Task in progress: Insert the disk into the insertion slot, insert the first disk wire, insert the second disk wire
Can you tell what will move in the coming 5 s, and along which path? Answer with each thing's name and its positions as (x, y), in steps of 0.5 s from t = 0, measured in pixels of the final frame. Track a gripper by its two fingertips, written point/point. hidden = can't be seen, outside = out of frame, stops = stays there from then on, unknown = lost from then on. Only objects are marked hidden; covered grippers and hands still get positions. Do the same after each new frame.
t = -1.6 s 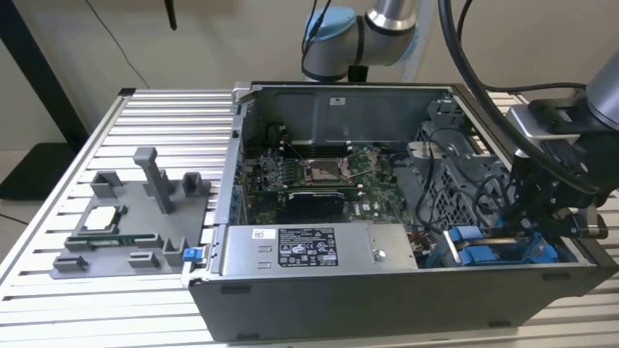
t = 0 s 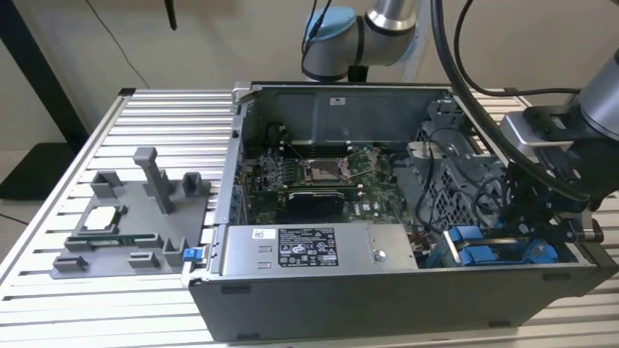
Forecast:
gripper: (502, 193)/(532, 254) (503, 193)/(533, 253) (507, 187)/(538, 248) (511, 180)/(543, 242) (514, 173)/(547, 235) (514, 167)/(548, 228) (516, 163)/(549, 223) (521, 161)/(555, 220) (523, 159)/(557, 217) (526, 157)/(560, 214) (529, 156)/(563, 213)

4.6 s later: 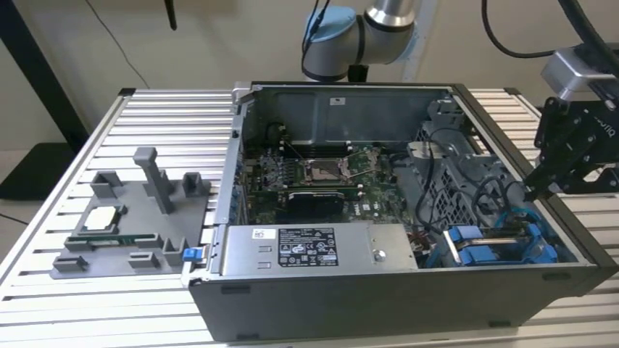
gripper: (527, 157)/(561, 214) (529, 156)/(564, 213) (528, 157)/(562, 213) (529, 158)/(562, 214) (527, 160)/(560, 216) (534, 193)/(534, 193) (534, 193)/(534, 193) (534, 192)/(534, 192) (533, 185)/(533, 185) (526, 183)/(526, 183) (516, 181)/(516, 181)

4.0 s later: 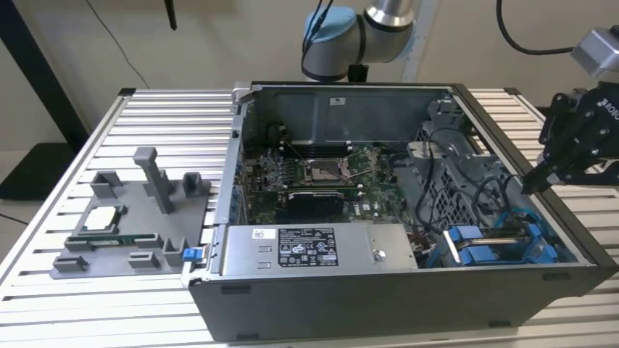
black disk wire: (497, 190) (494, 192) (492, 194) (489, 195) (487, 197) stops
gripper: (533, 185)/(533, 185) (526, 183)/(526, 183) (516, 181)/(516, 181) (506, 183)/(506, 183) (506, 191)/(506, 191) (507, 203)/(507, 203) (492, 205)/(492, 205) (492, 209)/(492, 209) (499, 212)/(499, 212) stops

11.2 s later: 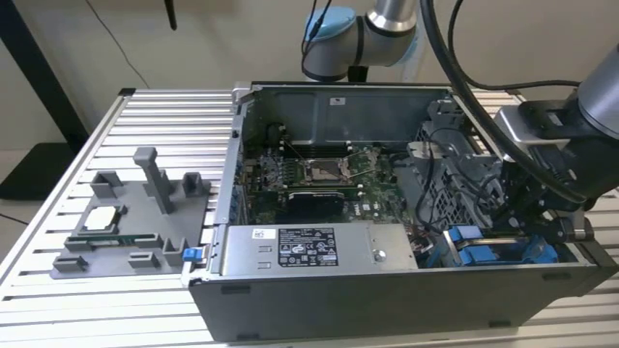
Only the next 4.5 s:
gripper: (502, 223)/(502, 223) (500, 226)/(500, 226) (492, 190)/(520, 254) (496, 184)/(525, 248) (497, 182)/(527, 246) (499, 179)/(529, 244) (501, 176)/(532, 241) (503, 173)/(534, 238) (505, 170)/(537, 235) (506, 168)/(538, 233)

